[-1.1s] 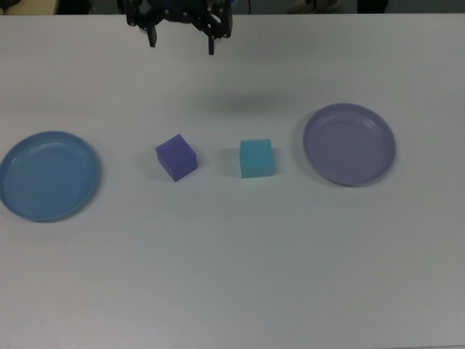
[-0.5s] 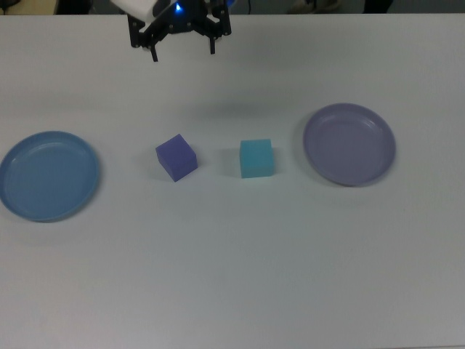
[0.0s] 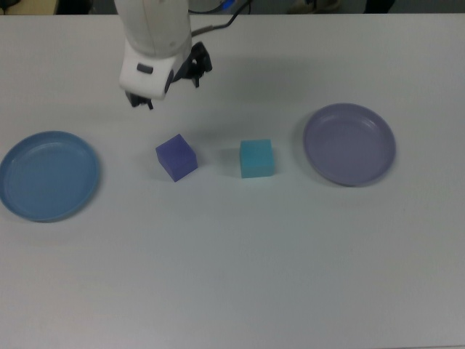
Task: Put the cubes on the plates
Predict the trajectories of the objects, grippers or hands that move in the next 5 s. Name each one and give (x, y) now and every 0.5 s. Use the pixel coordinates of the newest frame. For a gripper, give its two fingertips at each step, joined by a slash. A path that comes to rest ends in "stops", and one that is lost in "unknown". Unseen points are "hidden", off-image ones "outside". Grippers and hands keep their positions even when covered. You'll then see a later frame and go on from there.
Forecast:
purple cube: (177, 158) (177, 158) (177, 158) (188, 145) (235, 117) (334, 111) (344, 135) stops
gripper: (151, 105)/(193, 86) (143, 146)/(182, 128) (147, 162)/(184, 145) (171, 162)/(196, 153) (212, 106)/(240, 98) (324, 107)/(353, 105) (330, 130)/(356, 130) (334, 125)/(373, 123) (282, 129)/(325, 135) (243, 142)/(283, 145) (225, 148)/(259, 151)

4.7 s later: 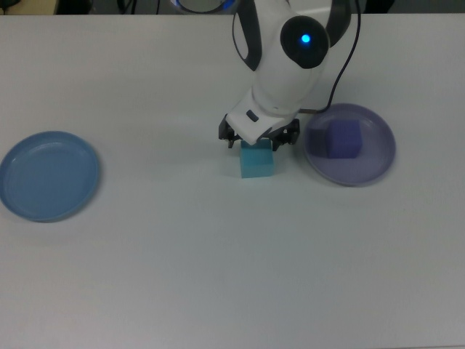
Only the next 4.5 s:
light blue cube: (256, 159) (246, 162) (172, 161) (87, 153) (54, 162) (46, 163) stops
gripper: (232, 145)/(272, 148) (229, 151)/(257, 153) (175, 150)/(203, 152) (68, 137)/(98, 137) (37, 153)/(65, 155) (14, 148)/(59, 152) (66, 116)/(114, 122) (134, 66)/(186, 75) (154, 58)/(205, 68) (155, 60)/(206, 68)

